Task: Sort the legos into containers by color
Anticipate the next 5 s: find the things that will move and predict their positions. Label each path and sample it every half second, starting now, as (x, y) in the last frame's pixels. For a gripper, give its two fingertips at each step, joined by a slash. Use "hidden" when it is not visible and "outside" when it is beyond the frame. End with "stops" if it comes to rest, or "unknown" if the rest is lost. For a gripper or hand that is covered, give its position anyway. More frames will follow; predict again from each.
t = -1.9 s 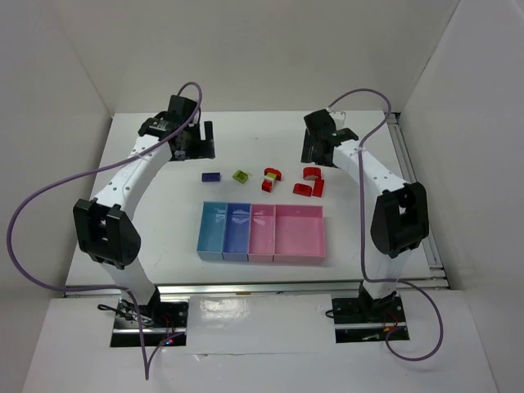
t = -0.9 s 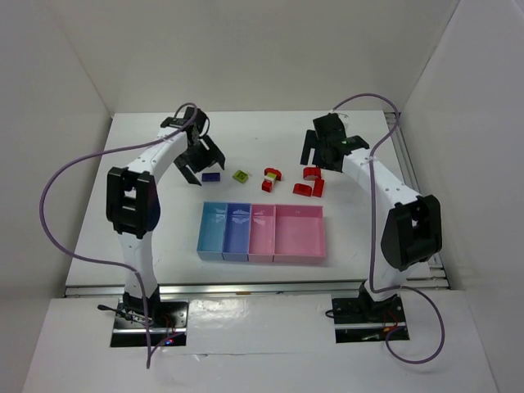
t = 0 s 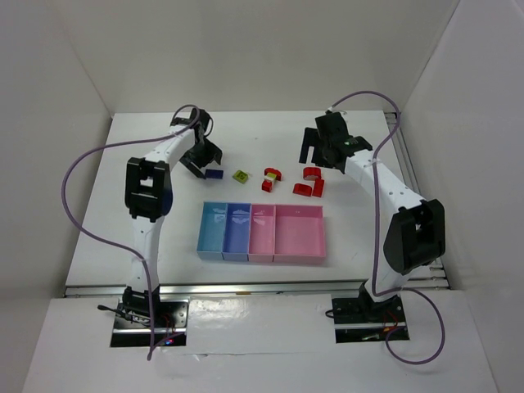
dark blue brick: (214, 174) (214, 173) (217, 174) (217, 174) (217, 173) (218, 171) (218, 169) (223, 169) (210, 173) (214, 210) (216, 229)
robot's left gripper: (204, 178)/(217, 164) (204, 175)/(219, 163) (207, 179)/(224, 166) (208, 188)/(226, 173) (211, 177)/(227, 162) (208, 171)/(225, 161) (210, 173)/(228, 167) (219, 171)/(225, 170) (209, 175)/(216, 174) (211, 221)/(219, 222) (201, 222)/(223, 223)
robot's right gripper: (306, 159)/(332, 163) (306, 160)/(332, 164) (304, 164)/(331, 168) (302, 168)/(328, 171) (303, 168)/(329, 171) (304, 168)/(330, 171) (303, 168)/(329, 172) (303, 169)/(329, 172) (303, 170)/(329, 173) (307, 172)/(334, 176) (311, 165)/(333, 172)

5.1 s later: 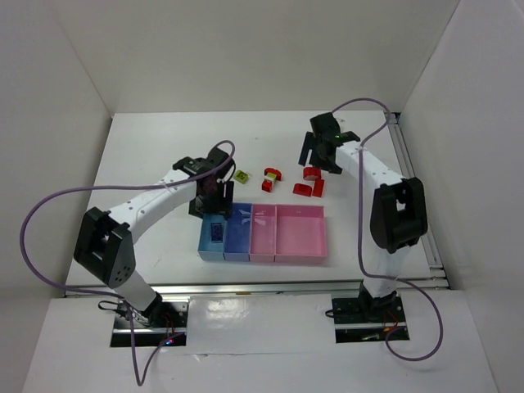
red rounded brick: (312, 174) (312, 174) (312, 172) (314, 169) (304, 220) (303, 229) stops
red rectangular brick: (318, 188) (318, 188) (318, 188) (318, 188) (318, 188) (318, 188) (319, 188) (320, 187) (322, 169) (299, 234) (287, 244)
robot's left gripper: (203, 216)/(225, 217) (210, 200)/(233, 200) (212, 202)/(234, 203) (211, 197)/(233, 197) (206, 193)/(228, 192) (209, 190)/(231, 189) (211, 191)/(233, 190) (212, 191)/(234, 190) (213, 191)/(234, 190) (210, 184)/(232, 183) (209, 184)/(231, 183)
robot's right gripper: (306, 165)/(329, 171) (303, 179)/(328, 178) (304, 176)/(321, 175) (303, 163)/(322, 163) (286, 220)/(311, 217) (307, 188)/(330, 191) (311, 182)/(330, 188) (316, 185)/(326, 188) (317, 161)/(327, 164) (292, 221)/(313, 221) (301, 186)/(326, 187)

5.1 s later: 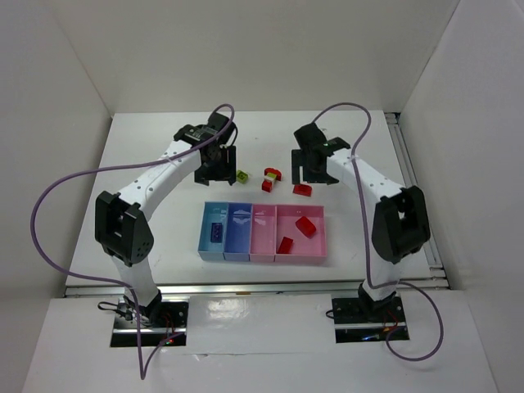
lime green brick: (241, 176) (241, 176) (241, 176) (241, 176) (241, 176) (241, 176) (241, 176) (241, 173) (240, 172) (245, 215) (240, 227)
red curved brick: (302, 190) (306, 187) (309, 183) (310, 176) (296, 224) (310, 247) stops
robot's left gripper: (208, 183)/(230, 183) (199, 185)/(221, 183) (199, 182)/(220, 180) (201, 180)/(222, 179) (214, 178)/(236, 176) (222, 183)/(243, 177) (232, 183)/(249, 174) (238, 178)/(245, 173) (234, 164)/(243, 161) (236, 223)/(246, 224) (235, 221)/(245, 222)
robot's right gripper: (301, 184)/(327, 183) (299, 197)/(321, 190) (307, 182)/(317, 180) (306, 172)/(316, 171) (287, 218)/(298, 216) (285, 216)/(310, 213) (289, 197)/(314, 193) (295, 196)/(320, 191) (297, 192)/(322, 190) (302, 185)/(327, 186) (301, 188)/(327, 189)

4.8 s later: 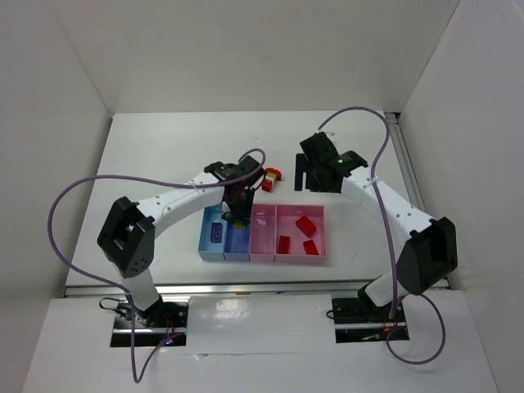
lime green brick: (240, 222) (241, 236) stops
red arched brick: (273, 174) (273, 174) hidden hidden hidden hidden (269, 165) (279, 162) (280, 162) (282, 162) (300, 155)
lime green brick: (271, 178) (271, 178) hidden hidden hidden hidden (266, 170) (276, 166) stops
white brick: (269, 182) (269, 182) (269, 182) (269, 182) hidden hidden hidden (274, 170) stops
robot's left gripper: (235, 222)/(245, 223) (226, 220)/(249, 222) (251, 172)/(277, 177) (254, 179)/(276, 184) (259, 183)/(277, 188) (259, 186)/(271, 189) (260, 185)/(268, 186) (265, 174)/(271, 176) (265, 178)/(272, 181) stops
robot's right gripper: (301, 187)/(327, 188) (292, 176)/(317, 179) (309, 163)/(331, 173) (329, 161)/(349, 173) (328, 160)/(348, 173) (328, 161)/(348, 173) (312, 157)/(330, 169) (284, 152)/(298, 164) (277, 150)/(287, 160) (275, 156)/(280, 160) (296, 151)/(302, 157)

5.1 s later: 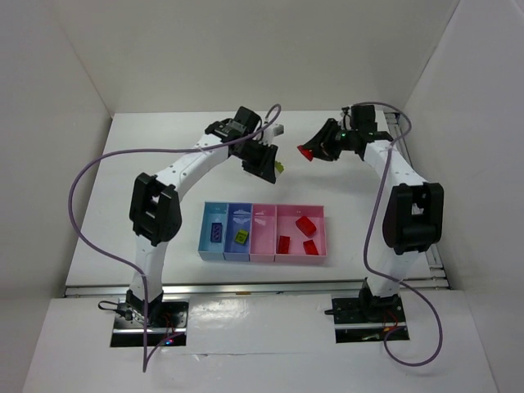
red arched brick: (305, 152) (315, 190) (306, 209) (309, 224) (314, 230) stops
lime green brick: (278, 167) (263, 162) (263, 163) (269, 157) (271, 158) (273, 159) (275, 161) (276, 162) stops
white brick: (274, 170) hidden hidden (266, 162) (268, 164) (270, 165) (271, 166) stops
robot's left gripper: (267, 178)/(273, 181) (254, 174)/(262, 176) (254, 177)/(261, 177) (260, 170)/(267, 170) (262, 174)/(268, 174) (265, 175)/(272, 176) stops
robot's right gripper: (302, 149)/(307, 154) (311, 185)/(319, 188) (301, 208)/(310, 208) (295, 218)/(316, 215) (288, 170)/(303, 176) (270, 149)/(280, 163) (271, 148)/(279, 161) (272, 153)/(280, 163) (271, 157)/(274, 161) (272, 158)/(280, 168) (270, 162)/(275, 168)

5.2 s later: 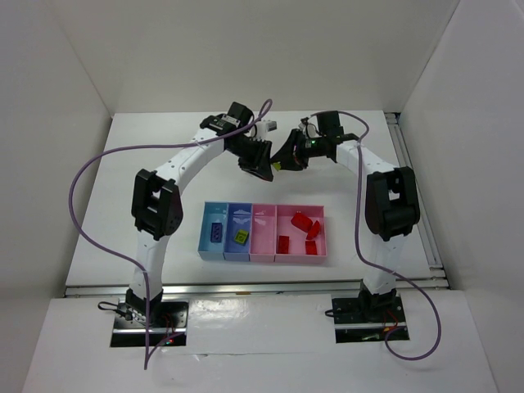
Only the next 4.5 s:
lime green brick: (277, 165) (302, 158) (277, 182) (245, 197) (238, 220) stops
white brick: (271, 170) (263, 167) (246, 154) (230, 149) (225, 139) (247, 147) (261, 153) (269, 156) (273, 157) (283, 154)
small red brick: hidden hidden (242, 159) (226, 154) (222, 144) (245, 152) (258, 158) (266, 160) stops
robot's left gripper: (264, 177)/(271, 179) (255, 177)/(262, 178) (236, 159)/(244, 158) (224, 157)/(232, 155) (220, 147)/(227, 144) (247, 156)/(253, 154) (265, 163)/(268, 163) (268, 163)/(270, 162) (269, 163)/(270, 162) (269, 169)/(271, 167)
robot's right gripper: (270, 162)/(275, 167) (302, 150)/(306, 157) (269, 185)/(277, 188) (237, 199)/(245, 197) (239, 208)/(251, 203) (269, 160)/(282, 166) (265, 148)/(274, 156) (268, 152)/(273, 155) (271, 152)/(273, 154) (279, 155)/(282, 158)

